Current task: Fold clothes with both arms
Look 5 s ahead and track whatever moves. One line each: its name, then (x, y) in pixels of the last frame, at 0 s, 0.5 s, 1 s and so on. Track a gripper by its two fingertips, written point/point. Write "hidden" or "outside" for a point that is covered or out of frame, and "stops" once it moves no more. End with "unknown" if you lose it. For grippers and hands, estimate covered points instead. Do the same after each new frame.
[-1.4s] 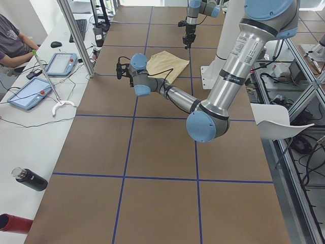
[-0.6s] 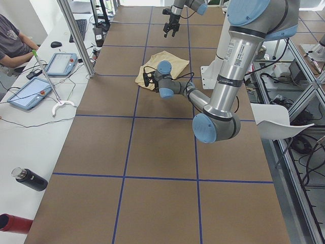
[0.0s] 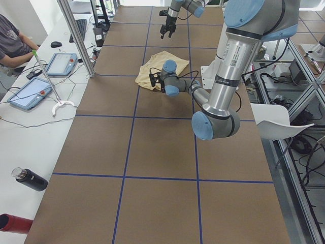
pale yellow shirt: (161, 70) (160, 72) (158, 74) (155, 76) (152, 78) (149, 80) stops
robot's left gripper: (163, 92)/(161, 83) (163, 91)/(162, 86) (155, 87)/(155, 86) (131, 87)/(131, 87) (116, 84)/(117, 80) (120, 84)/(120, 78) (121, 84)/(122, 77) stops
robot's right gripper: (161, 40)/(168, 38) (161, 41)/(168, 39) (160, 41)/(167, 39) (160, 40)/(167, 39) (159, 40)/(166, 39) (160, 53)/(167, 51) (162, 62)/(169, 60) (164, 65)/(171, 63) (166, 67)/(172, 65) (168, 68)/(173, 66) (170, 69)/(172, 68)

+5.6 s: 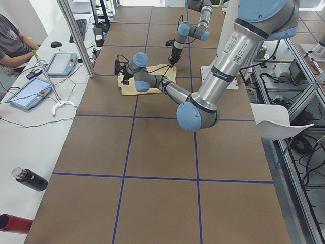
robot's left gripper: (123, 82)/(123, 75) (125, 80)/(125, 72) (145, 78)/(144, 70) (170, 81)/(168, 74) (179, 90)/(176, 84) (181, 92)/(178, 85) (183, 91)/(180, 86) (183, 91)/(181, 87) (182, 88)/(182, 88) (183, 79)/(183, 79) (183, 68)/(183, 68)
robot's right gripper: (171, 68)/(171, 68) (172, 66)/(172, 66) (177, 65)/(178, 65) (178, 64)/(179, 64) (178, 64)/(179, 64) (179, 64)/(179, 64) (179, 64)/(179, 64) (179, 64)/(179, 64) (179, 64)/(179, 64) (179, 63)/(179, 63) (175, 58)/(175, 58)

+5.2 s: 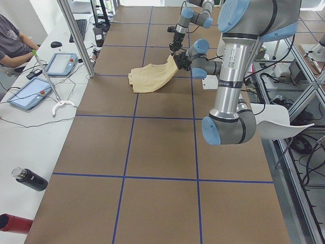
pale yellow shirt: (153, 76) (150, 77) (146, 78) (143, 78) stops
robot's left gripper: (180, 66)/(180, 66) (163, 65)/(163, 65) (142, 73)/(142, 73) (122, 88)/(122, 86) (117, 93)/(116, 84) (114, 98)/(117, 89) (111, 117)/(117, 108) (105, 144)/(115, 132) (112, 149)/(122, 134) (119, 144)/(129, 129) (121, 142)/(131, 127)
robot's right gripper: (172, 56)/(172, 56) (159, 53)/(160, 53) (144, 59)/(144, 59) (123, 60)/(126, 59) (115, 50)/(123, 47) (122, 37)/(127, 33) (130, 13)/(132, 9) outside outside (148, 1)/outside (148, 5)/(148, 1)

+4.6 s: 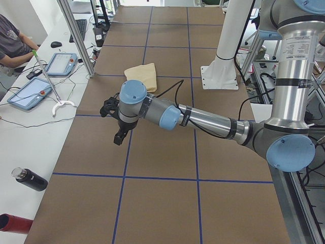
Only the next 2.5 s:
robot's right gripper: (148, 2)/outside (148, 5)/(148, 1) (148, 7)/(147, 3) (151, 9)/(149, 5) (153, 8)/(151, 4) (153, 8)/(151, 4)

